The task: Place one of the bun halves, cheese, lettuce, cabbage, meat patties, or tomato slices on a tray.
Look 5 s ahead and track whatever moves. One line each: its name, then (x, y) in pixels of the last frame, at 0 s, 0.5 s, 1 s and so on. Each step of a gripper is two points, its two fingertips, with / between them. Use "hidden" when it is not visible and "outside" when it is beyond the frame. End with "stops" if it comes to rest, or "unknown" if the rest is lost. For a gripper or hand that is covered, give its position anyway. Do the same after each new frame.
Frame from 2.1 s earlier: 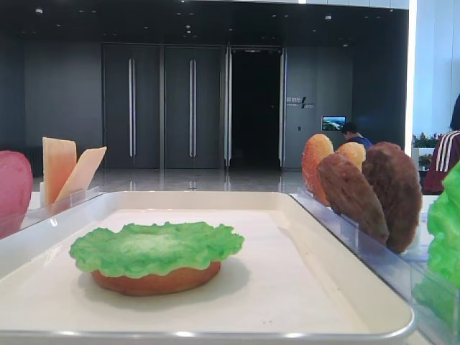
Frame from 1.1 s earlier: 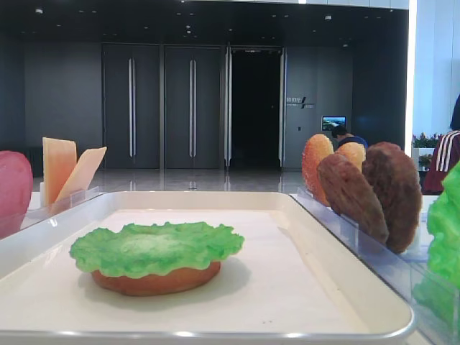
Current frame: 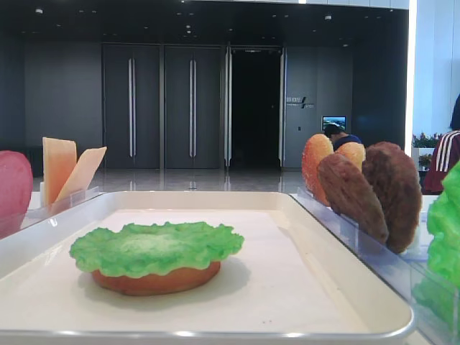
black gripper: outside outside outside outside outside (65, 70)/(0, 69) (70, 71)/(0, 70) (71, 91)/(0, 89) (72, 117)/(0, 115) (72, 142)/(0, 140) (70, 165)/(0, 162)

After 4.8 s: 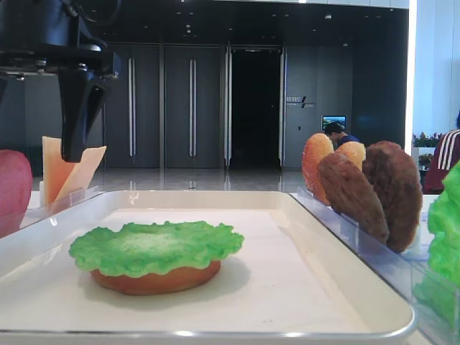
red tomato slice: (4, 197) (4, 197) (6, 197) (27, 156) (47, 114) (79, 118) (115, 137) (143, 158) (158, 185) (161, 198) (165, 203)
black gripper: (71, 160)/(0, 157) (67, 178)/(0, 175) (32, 180)/(6, 177) (42, 134)/(17, 134) (52, 88)/(29, 90) (76, 89)/(52, 96) (103, 106)/(80, 118) (126, 127)/(102, 142) (140, 156)/(116, 172) (144, 171)/(120, 188) (147, 178)/(124, 194)

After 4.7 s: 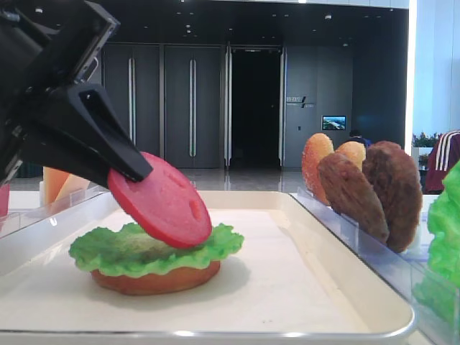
red tomato slice: (160, 200) (168, 205) (173, 212) (171, 221) (166, 234) (164, 239) stops
black gripper: (142, 173)/(119, 190) (149, 180)/(127, 196) (156, 185)/(131, 208) (152, 169)/(116, 212) (108, 92)/(52, 141) outside outside outside outside outside outside

